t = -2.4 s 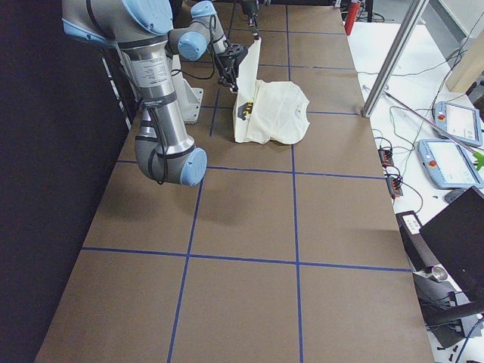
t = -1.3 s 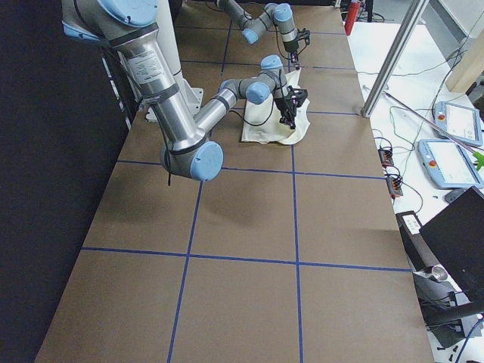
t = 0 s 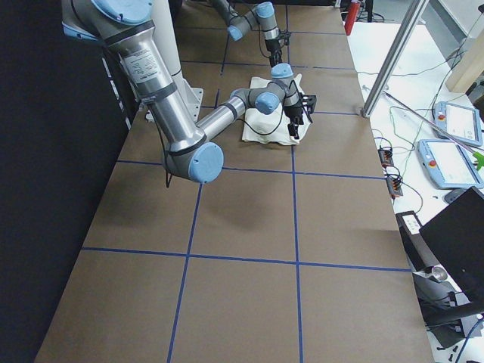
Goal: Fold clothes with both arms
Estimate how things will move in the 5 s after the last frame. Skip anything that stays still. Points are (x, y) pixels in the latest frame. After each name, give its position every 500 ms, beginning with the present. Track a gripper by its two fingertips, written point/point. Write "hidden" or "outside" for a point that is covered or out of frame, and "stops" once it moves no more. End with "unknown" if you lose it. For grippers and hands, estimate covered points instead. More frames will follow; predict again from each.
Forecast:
cream T-shirt: (276, 110) (276, 110) (276, 110) (276, 110) (277, 108) (293, 98) (303, 97) stops
robot's left gripper: (282, 66)/(278, 74) (261, 74)/(259, 79) (255, 78)/(253, 82) (254, 81)/(254, 82) (265, 75)/(265, 75) (304, 71)/(304, 71) (328, 73)/(328, 74) (331, 68)/(330, 73) (329, 57)/(324, 67) stops
robot's right gripper: (302, 126)/(298, 139) (302, 125)/(298, 139) (302, 125)/(298, 138) (302, 125)/(297, 139) (301, 125)/(297, 139) (301, 125)/(296, 138) (299, 120)/(295, 134) (293, 115)/(289, 129) (297, 106)/(291, 117) (292, 111)/(288, 119) (288, 114)/(284, 122)

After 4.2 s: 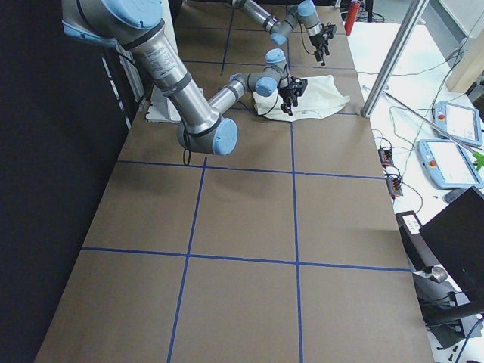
cream T-shirt: (302, 98) (302, 98) (302, 98) (302, 98) (296, 105) (288, 112) stops
robot's right gripper: (295, 107)/(291, 116) (290, 112)/(286, 120) (287, 114)/(283, 122) (285, 119)/(285, 119) (279, 125)/(278, 125) (265, 128)/(265, 128) (262, 121)/(259, 129) (248, 112)/(249, 123) (240, 116)/(243, 122) stops

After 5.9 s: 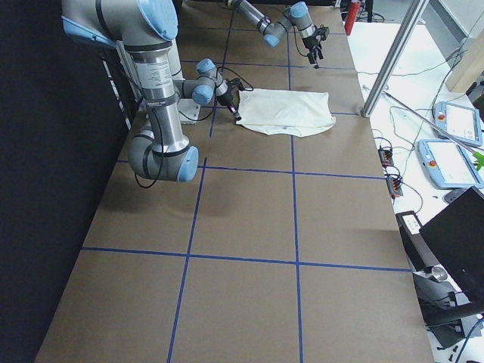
robot's left gripper: (322, 61)/(318, 69) (322, 61)/(317, 70) (321, 61)/(317, 70) (321, 62)/(317, 71) (310, 69)/(307, 77) (279, 75)/(277, 79) (250, 80)/(250, 82) (240, 87)/(242, 88) (238, 89)/(240, 91) stops
robot's right gripper: (240, 119)/(240, 120) (242, 123)/(242, 123) (237, 126)/(237, 126) (236, 120)/(236, 124) (242, 102)/(240, 116) (243, 109)/(239, 125) (248, 112)/(240, 128) stops

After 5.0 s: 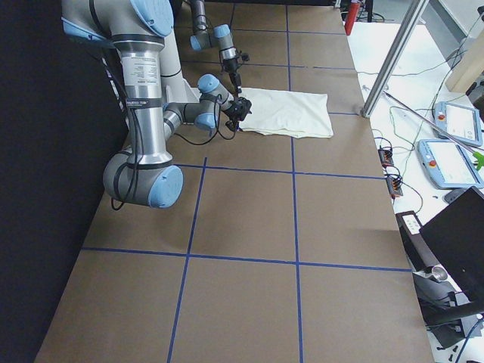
robot's right gripper: (251, 114)/(242, 130) (251, 115)/(242, 130) (251, 114)/(242, 129) (248, 111)/(238, 120) (245, 110)/(234, 119) (243, 110)/(232, 119) (243, 111)/(232, 119) (244, 112)/(233, 121) (245, 113)/(234, 121) (245, 112)/(235, 120) (244, 115)/(238, 119)

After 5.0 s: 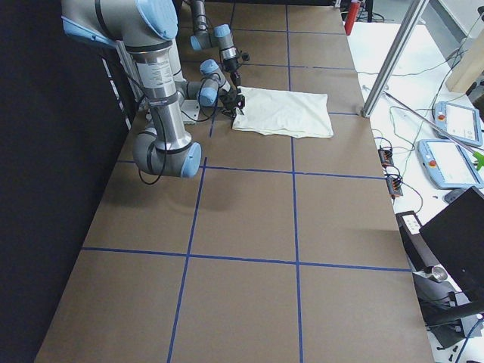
cream T-shirt: (282, 113) (275, 109) (268, 106) (263, 105) (263, 105) (265, 106) (267, 108) stops
robot's left gripper: (240, 94)/(240, 94) (240, 93)/(240, 93) (238, 82)/(238, 82) (228, 60)/(228, 60) (245, 64)/(245, 64) (267, 71)/(267, 71) (280, 82)/(280, 82) (282, 86)/(282, 86) (282, 86)/(283, 87) (288, 74)/(287, 80) (289, 70)/(286, 76)
robot's right gripper: (244, 115)/(238, 119) (242, 116)/(241, 117) (238, 105)/(238, 105) (226, 91)/(225, 91) (241, 93)/(241, 93) (264, 99)/(264, 100) (278, 109)/(278, 109) (280, 113)/(280, 113) (283, 114)/(281, 116) (285, 103)/(278, 115) (279, 103)/(275, 116)

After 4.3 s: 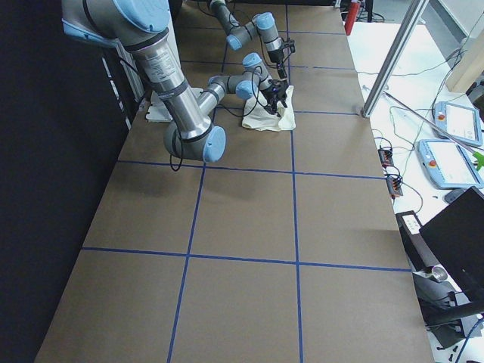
robot's left gripper: (286, 79)/(286, 84) (289, 70)/(287, 76) (289, 70)/(286, 76) (288, 70)/(286, 76) (282, 74)/(278, 79) (268, 83)/(262, 86) (263, 87)/(258, 89) (261, 88)/(260, 88) (260, 87)/(260, 87) (263, 84)/(257, 87) (262, 78)/(255, 81)
robot's right gripper: (286, 108)/(280, 116) (280, 100)/(275, 113) (283, 111)/(279, 123) (301, 125)/(297, 136) (312, 116)/(307, 128) stops

